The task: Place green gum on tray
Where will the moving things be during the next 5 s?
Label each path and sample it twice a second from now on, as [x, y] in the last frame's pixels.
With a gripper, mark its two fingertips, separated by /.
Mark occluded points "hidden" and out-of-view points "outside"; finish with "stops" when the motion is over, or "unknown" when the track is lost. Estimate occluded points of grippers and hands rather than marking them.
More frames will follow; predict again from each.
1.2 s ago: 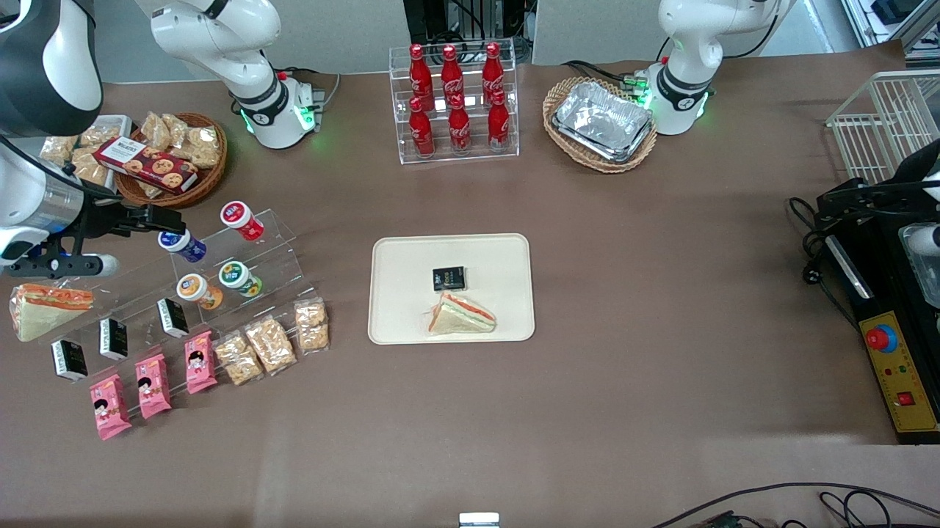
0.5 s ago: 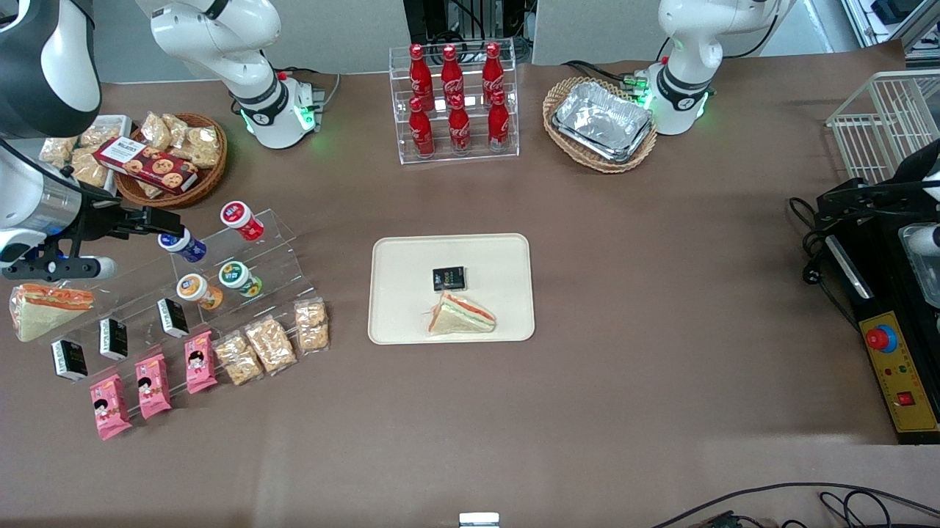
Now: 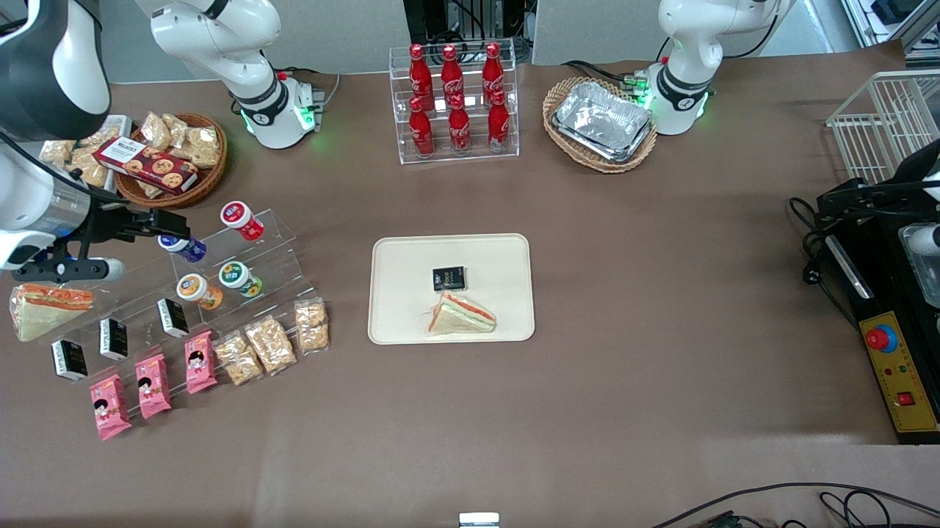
green gum bottle: [239, 279] [239, 279] [239, 279] [239, 279] [239, 279] [238, 278] [225, 270] [182, 239] [277, 232] hidden hidden
gripper: [138, 237]/[188, 235] [171, 253]/[216, 251] [205, 268]/[247, 266] [218, 276]/[258, 274] [224, 276]/[258, 273] [228, 279]/[252, 275] [204, 266]/[230, 261] [158, 235]/[188, 228] [256, 222]/[286, 219] [347, 234]/[374, 233] [386, 247]/[411, 246]

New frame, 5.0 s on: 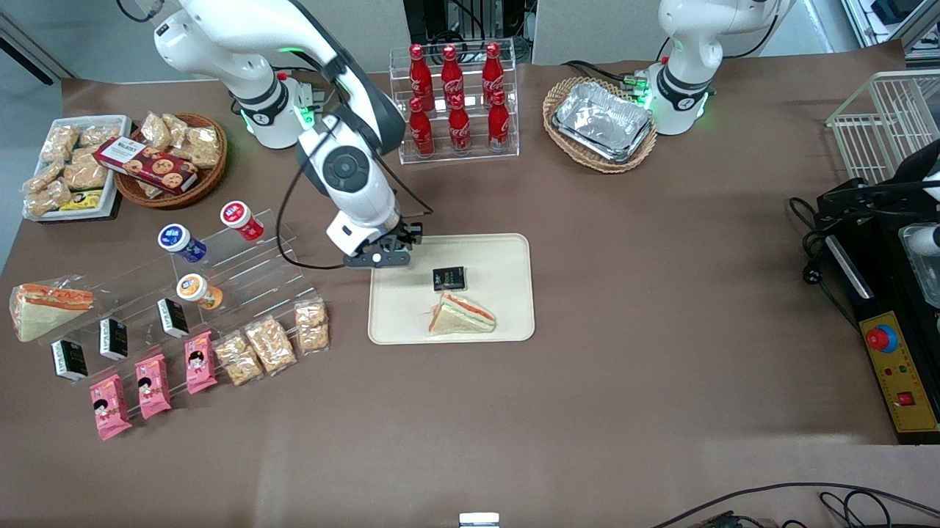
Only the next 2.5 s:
gripper: [386, 247]/[411, 246] [394, 258]/[418, 257] [379, 268]/[417, 267] [304, 279]/[346, 276] [215, 261]/[260, 255] [135, 250]/[180, 242]

